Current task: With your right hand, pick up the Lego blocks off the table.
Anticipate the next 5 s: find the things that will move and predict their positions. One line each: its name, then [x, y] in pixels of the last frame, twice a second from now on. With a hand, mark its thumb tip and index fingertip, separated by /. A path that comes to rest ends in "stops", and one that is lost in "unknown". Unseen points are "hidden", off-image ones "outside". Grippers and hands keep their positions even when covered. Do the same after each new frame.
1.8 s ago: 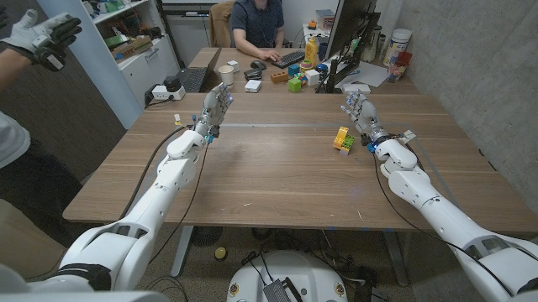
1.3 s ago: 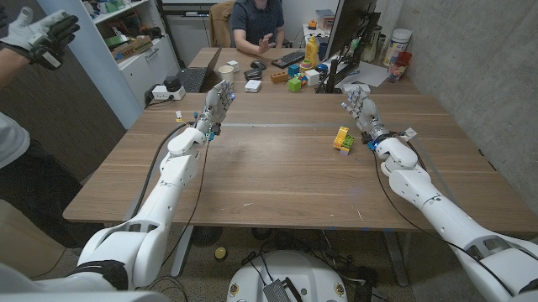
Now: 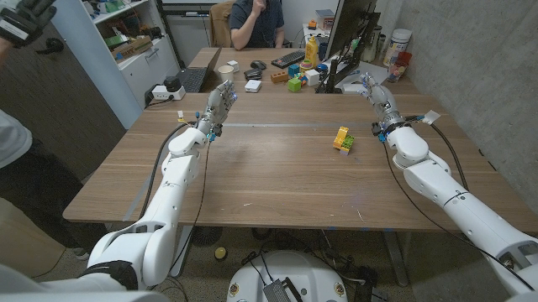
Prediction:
right robot hand: [361, 91]/[367, 74] [368, 81]/[372, 64] [366, 74]/[372, 59] [362, 68]/[371, 55] [355, 70]/[366, 56] [346, 77]/[357, 61] [342, 85]/[353, 68] [341, 94]/[351, 77] [342, 103]/[350, 87] [339, 111]/[349, 95] [336, 118]/[345, 103]
human hand in grey and black glove on the right: [23, 3]/[52, 0] outside outside outside outside [17, 4]/[44, 0] [24, 11]/[51, 6] [35, 23]/[61, 15] [40, 31]/[66, 24] [46, 38]/[71, 34] [51, 44]/[74, 42]

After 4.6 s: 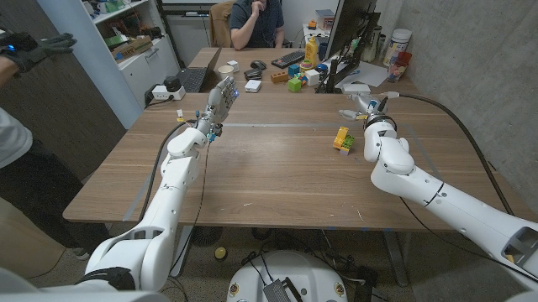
right robot hand: [339, 112]/[349, 96] [335, 119]/[345, 104] [334, 125]/[342, 110] [334, 131]/[340, 117] [335, 138]/[340, 122] [337, 142]/[338, 125] [338, 147]/[336, 126] [338, 152]/[335, 135] [336, 153]/[334, 142] [336, 147]/[334, 137] [336, 138]/[336, 128]
human hand in grey and black glove on the right: [47, 39]/[71, 35] [51, 45]/[75, 43] [54, 52]/[79, 49] [55, 60]/[83, 55] [52, 70]/[85, 61] [48, 81]/[84, 67] [48, 89]/[81, 77] [53, 87]/[72, 83] [55, 82]/[65, 80] [54, 76]/[63, 74] [52, 67]/[61, 67]

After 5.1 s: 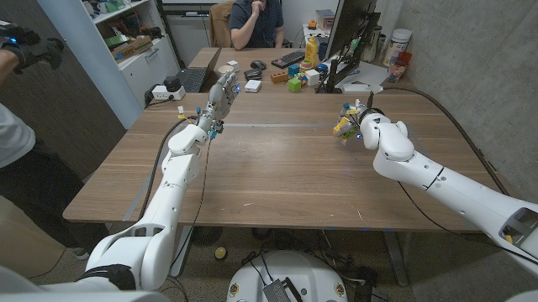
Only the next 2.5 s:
yellow, green and purple Lego block stack: [345, 129] [346, 121] [349, 111] [352, 102] [355, 94] [357, 89]
right robot hand: [336, 136]/[336, 125] [338, 127]/[338, 115] [341, 117]/[341, 105] [344, 108]/[344, 96] [347, 99]/[347, 87] [348, 94]/[349, 81]
human hand in grey and black glove on the right: [51, 65]/[60, 65] [45, 55]/[53, 56] [38, 45]/[45, 47] [34, 38]/[41, 41] [30, 32]/[39, 35] [28, 29]/[37, 32]
bare human hand on the left: [260, 5]/[262, 3] [260, 3]/[262, 2] [259, 3]/[261, 1] [265, 20]/[267, 20] [272, 40]/[276, 44] [276, 53]/[281, 59]

